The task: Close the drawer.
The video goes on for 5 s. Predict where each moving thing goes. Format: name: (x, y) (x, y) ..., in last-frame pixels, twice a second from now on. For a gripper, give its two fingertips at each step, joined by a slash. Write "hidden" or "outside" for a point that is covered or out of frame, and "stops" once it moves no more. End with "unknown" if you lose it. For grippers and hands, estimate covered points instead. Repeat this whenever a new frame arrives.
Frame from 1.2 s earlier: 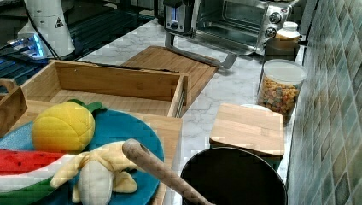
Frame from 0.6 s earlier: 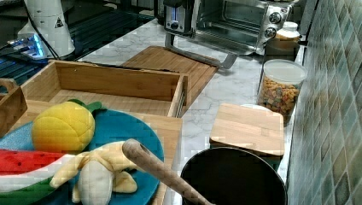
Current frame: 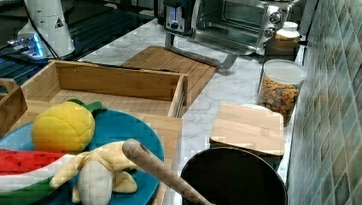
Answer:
wooden drawer with black handle: (106, 94) (106, 94) (106, 94) (106, 94) (106, 94) (105, 96) (102, 99) (89, 121) (81, 135) hidden hidden
black robot gripper: outside outside (158, 44)/(161, 44) (151, 51)/(154, 51) (139, 64)/(143, 64) (131, 71)/(134, 71) (124, 74)/(128, 74) (115, 90)/(118, 90) (107, 102)/(111, 103) (102, 109)/(106, 109) (101, 110)/(105, 110)

